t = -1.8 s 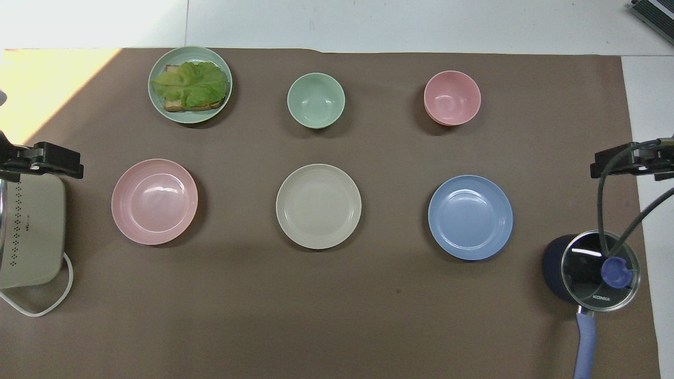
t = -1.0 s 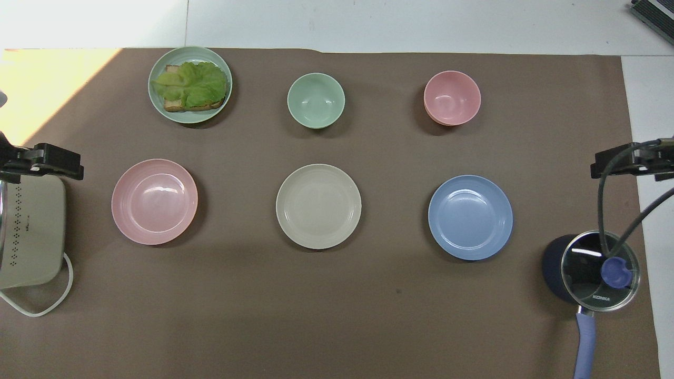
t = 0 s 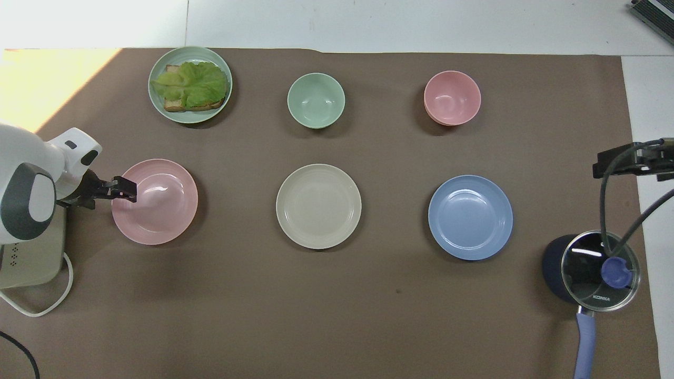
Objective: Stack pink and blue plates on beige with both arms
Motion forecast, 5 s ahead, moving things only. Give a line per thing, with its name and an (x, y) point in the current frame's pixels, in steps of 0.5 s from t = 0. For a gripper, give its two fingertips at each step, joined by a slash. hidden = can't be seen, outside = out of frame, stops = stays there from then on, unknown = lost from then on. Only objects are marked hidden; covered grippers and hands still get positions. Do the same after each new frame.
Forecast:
pink plate: (155, 201) (155, 201) (160, 200) (212, 195) (272, 197) (316, 205) stops
robot's left gripper: (133, 198)/(94, 205) (138, 210)/(109, 215) (120, 209)/(115, 210) (131, 203)/(128, 203) (248, 203)/(246, 204) (282, 210)/(266, 215) (231, 174)/(192, 183) (126, 153)/(76, 155) (88, 152)/(32, 153) stops
robot's right gripper: (659, 174)/(599, 171) (659, 174)/(599, 171) (659, 174)/(599, 171) (659, 174)/(599, 171) (659, 174)/(599, 171) (659, 174)/(599, 171) (660, 174)/(599, 171) (653, 164)/(595, 161) (583, 177)/(538, 174) (548, 191)/(508, 190) (527, 204)/(494, 205)

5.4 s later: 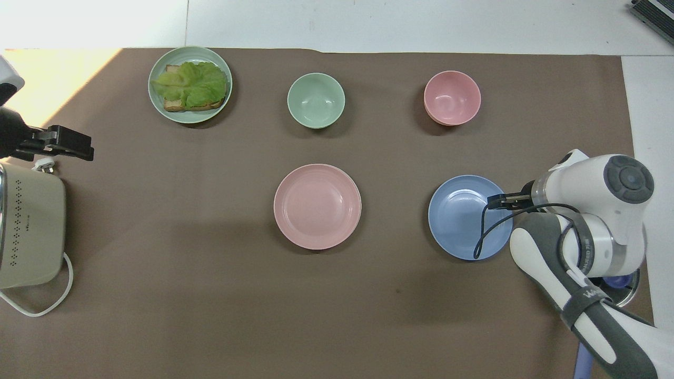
blue plate: (470, 217) (470, 217) (448, 199) (380, 192) (333, 201) (320, 205) stops
robot's right gripper: (514, 211)/(497, 212) (505, 206)/(502, 206) (475, 192)/(473, 192) (413, 195)/(412, 195) (376, 207)/(374, 206) (370, 210)/(354, 206) (401, 198)/(364, 189) (525, 179)/(481, 167) (641, 164)/(585, 151) (654, 182)/(592, 171) (648, 181)/(587, 172)

